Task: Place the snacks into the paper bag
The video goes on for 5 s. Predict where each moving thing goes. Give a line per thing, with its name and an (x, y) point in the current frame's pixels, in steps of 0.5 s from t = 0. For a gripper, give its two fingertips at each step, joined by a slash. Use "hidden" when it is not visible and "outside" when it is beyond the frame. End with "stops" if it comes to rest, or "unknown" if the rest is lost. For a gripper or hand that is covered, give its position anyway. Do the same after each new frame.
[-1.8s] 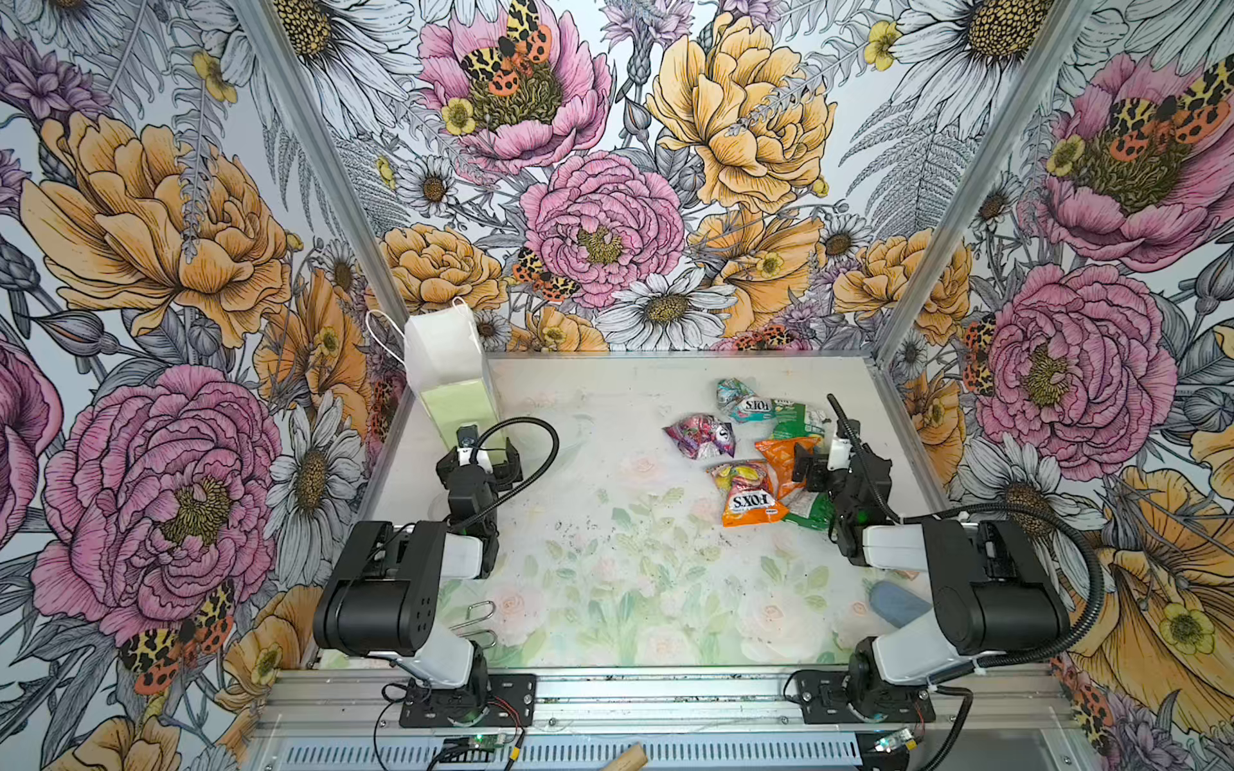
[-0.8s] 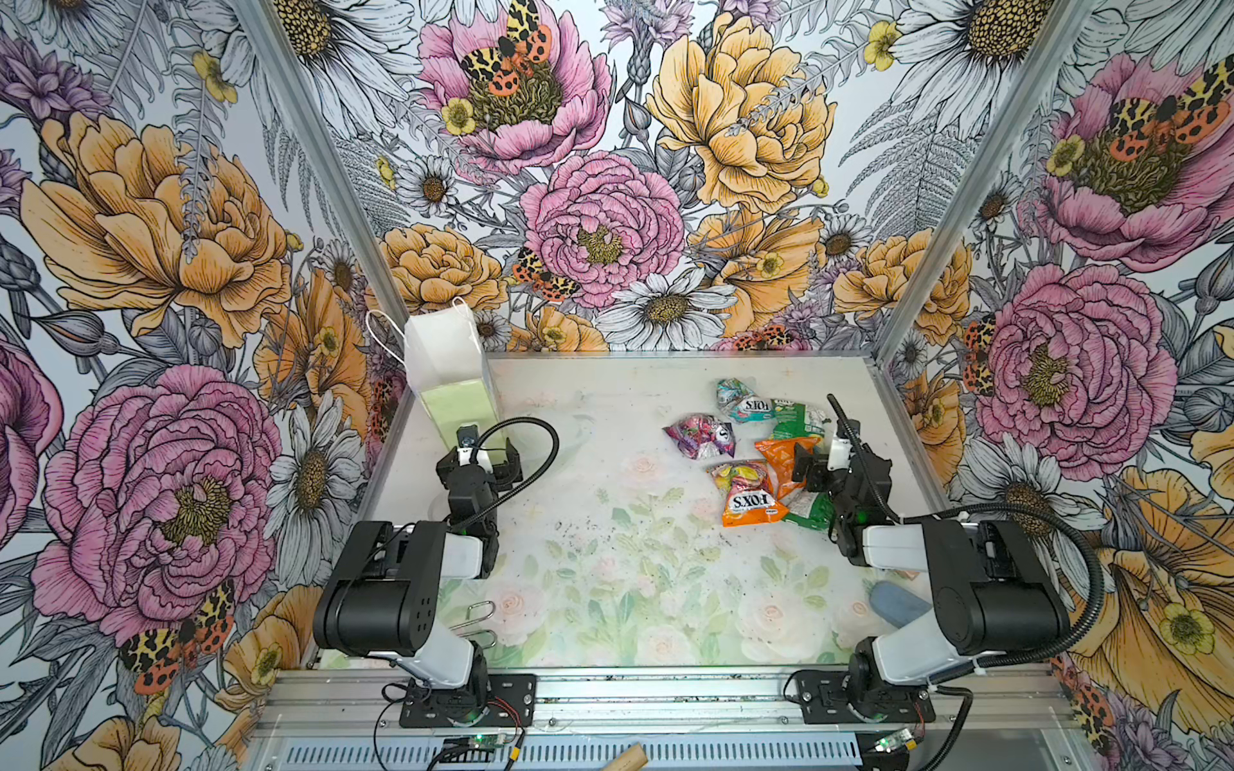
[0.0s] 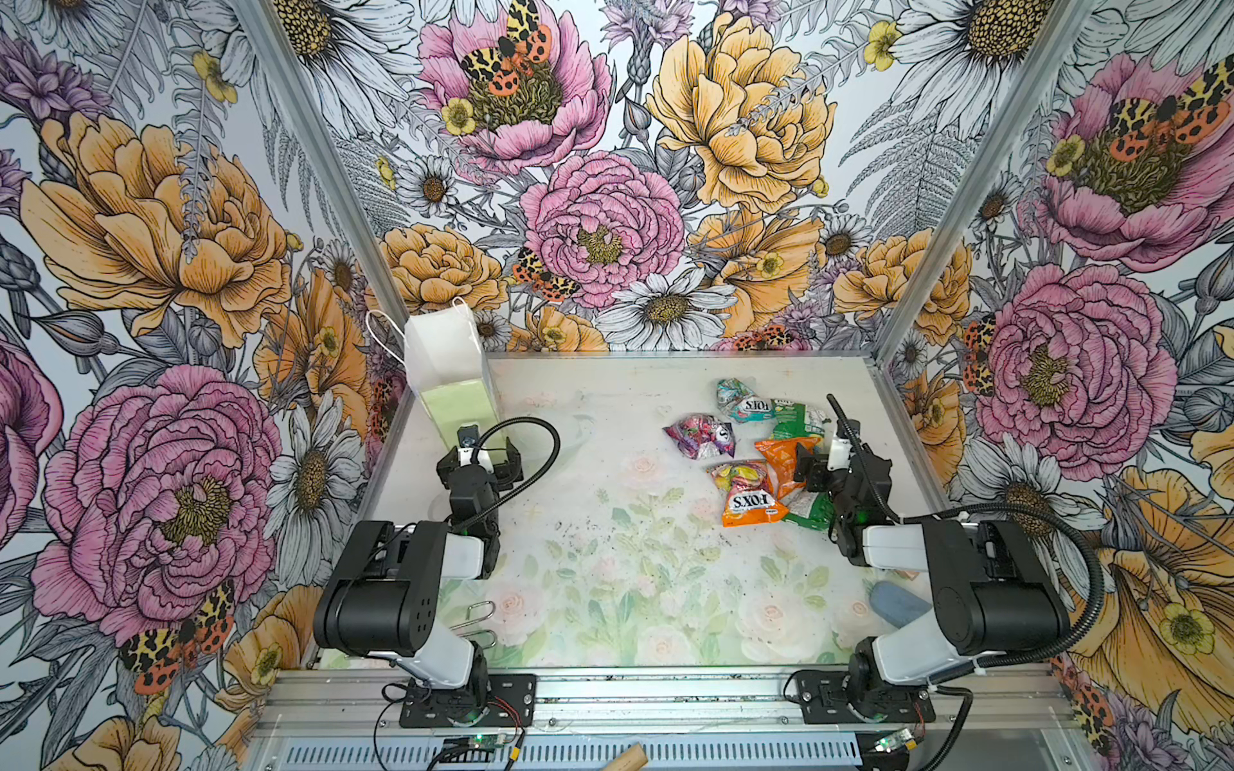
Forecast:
white and green paper bag: (457, 387) (457, 387) (457, 387) (457, 387) (457, 387) (457, 387) (458, 387) (463, 384) (477, 382) (534, 375) (573, 387)
robot's left gripper: (460, 448)/(509, 441) (448, 444)/(502, 434) (405, 413)/(463, 393) (364, 366)/(414, 334) (385, 381)/(426, 350) (401, 378)/(433, 354) (410, 372)/(427, 360) (419, 368)/(422, 366) (431, 367)/(432, 367) (491, 354)/(491, 354) (546, 380)/(547, 380)
robot's right gripper: (799, 445)/(844, 447) (796, 447)/(840, 446) (790, 411)/(835, 410) (761, 421)/(803, 416) (761, 429)/(804, 423) (760, 430)/(802, 424) stops

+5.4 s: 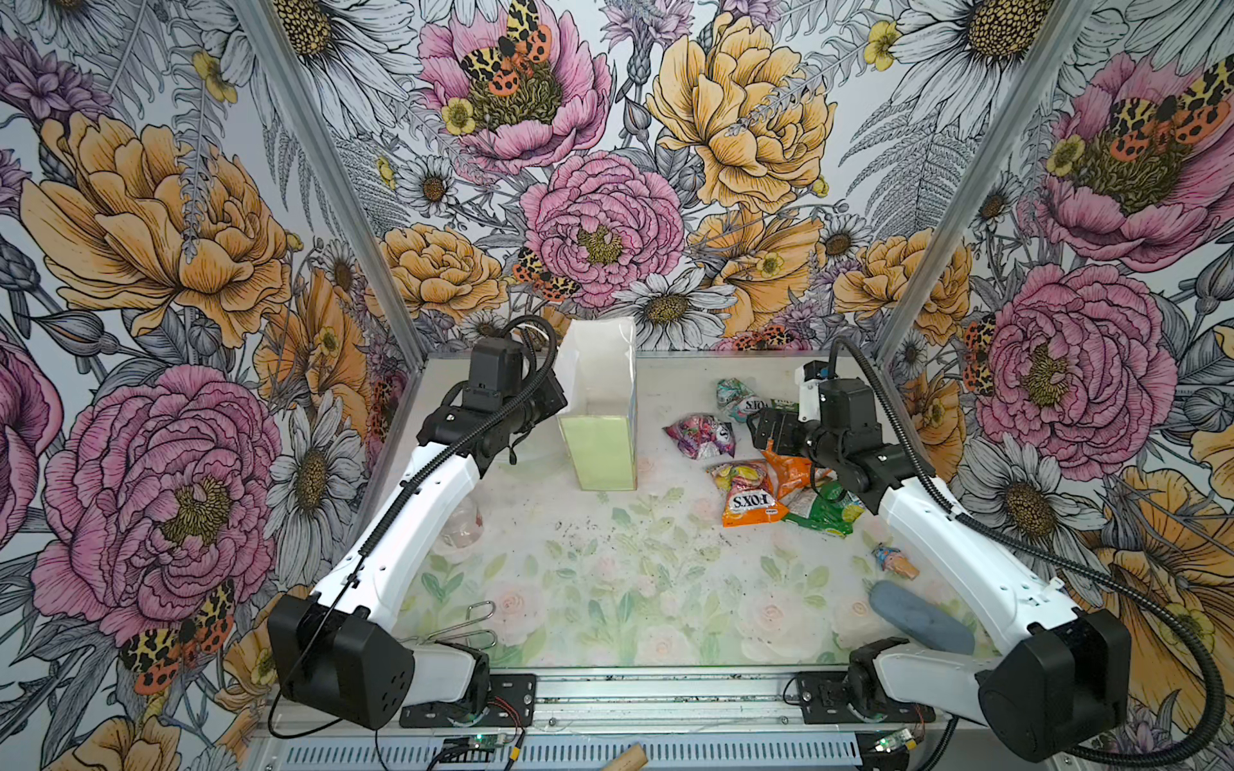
white and green paper bag: (598, 401) (618, 408) (628, 409) stops
orange Fox's candy packet: (746, 493) (746, 493) (747, 493) (748, 492) (748, 483) (746, 453) (722, 380) (663, 331) (625, 345) (629, 356) (632, 375)
robot's left gripper: (560, 389)/(561, 388) (586, 394)/(586, 394) (589, 394)/(590, 394) (591, 395)/(591, 394) stops
robot's right gripper: (748, 419)/(794, 425) (734, 464)/(779, 472) (720, 486)/(764, 492) (729, 491)/(761, 493) (738, 484)/(751, 485) (742, 463)/(749, 464) (729, 358)/(736, 359) (645, 324)/(651, 324) (626, 333)/(632, 333) (627, 351)/(634, 352) (628, 371)/(636, 371)

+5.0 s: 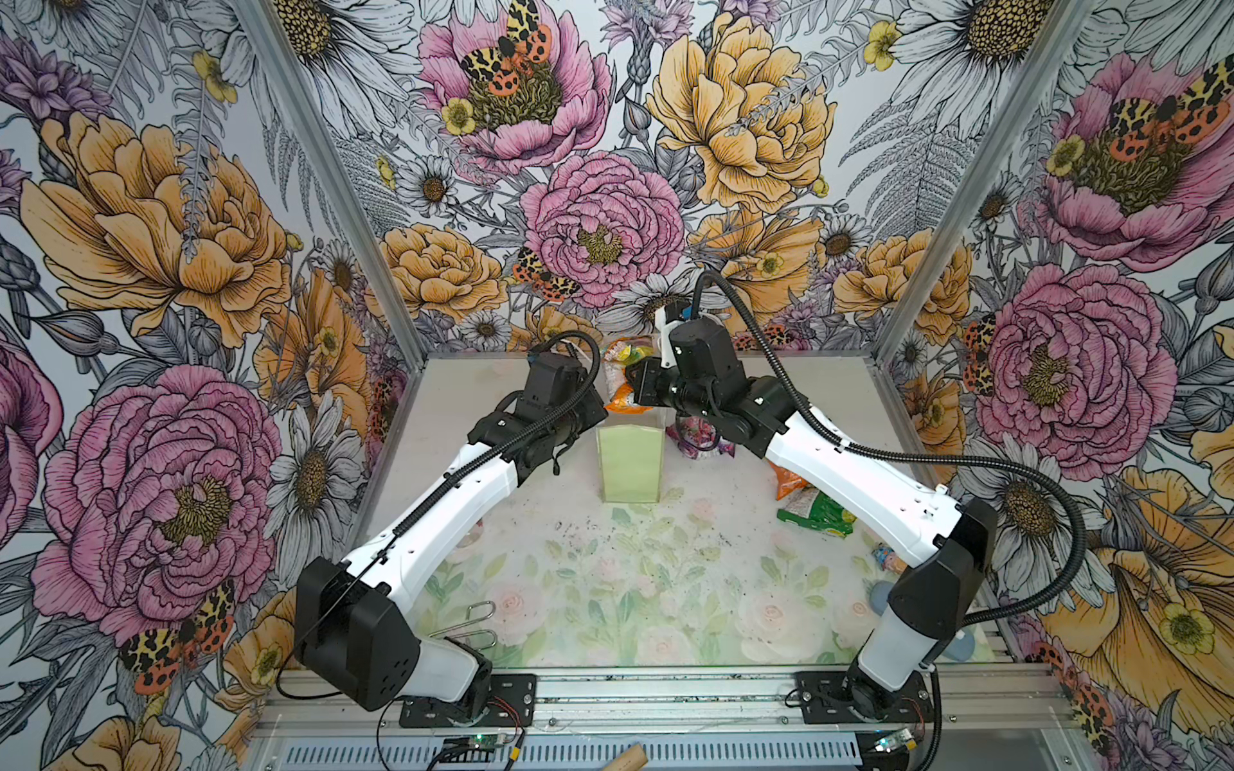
orange Fox's candy packet: (632, 376) (635, 380) (636, 380) (635, 381) (632, 384) (632, 386) (634, 399) (634, 409) hidden hidden hidden
robot's right gripper: (628, 371)/(635, 372) (633, 375)/(641, 376) (633, 374)/(640, 376) (637, 372)/(645, 374) (629, 376)/(639, 379) (631, 374)/(644, 378) (631, 374)/(644, 378) (628, 370)/(643, 375) (627, 365)/(644, 370) (660, 338)/(689, 339) (770, 346)/(819, 354)

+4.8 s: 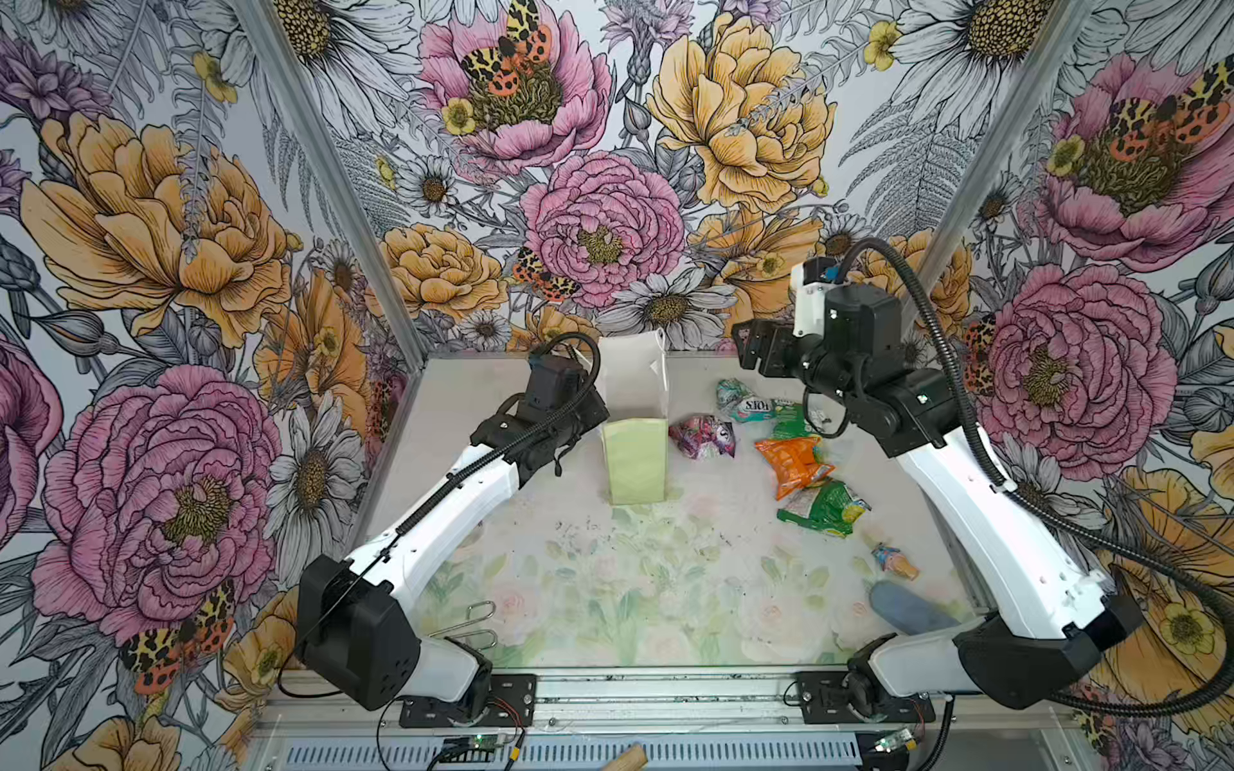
plain orange snack packet: (792, 465) (792, 465) (792, 465) (792, 465) (792, 465) (792, 464) (788, 448) (773, 346) (683, 276) (617, 300) (624, 334)
robot's right gripper: (733, 329)/(781, 332) (787, 395)/(836, 411) (775, 444)/(823, 447) (778, 450)/(822, 449) (774, 461)/(812, 459) (783, 465)/(796, 465) (784, 454)/(788, 454) (778, 345)/(782, 347) (680, 265)/(683, 267) (611, 302)/(615, 303) (621, 337)/(625, 338)

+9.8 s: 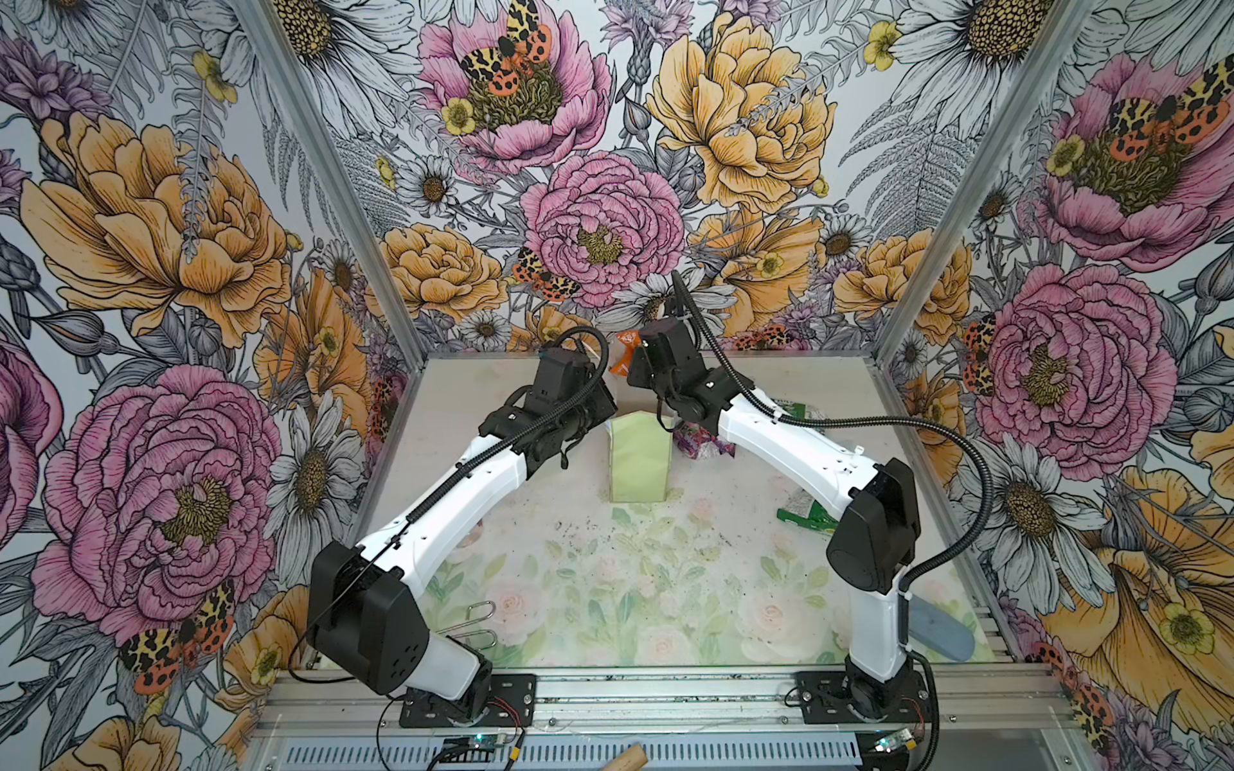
plain orange snack packet: (634, 355) (627, 358) (625, 362) (626, 366) (627, 368) (632, 391) (636, 411) stops
robot's right gripper: (642, 355)/(647, 356) (636, 358)/(643, 359) (630, 359)/(647, 361) (637, 356)/(652, 357) (631, 358)/(649, 359) (632, 345)/(654, 346) (648, 338)/(672, 340) (718, 346)/(746, 350) (733, 419)/(763, 431) (729, 438)/(750, 461) (719, 435)/(733, 461)

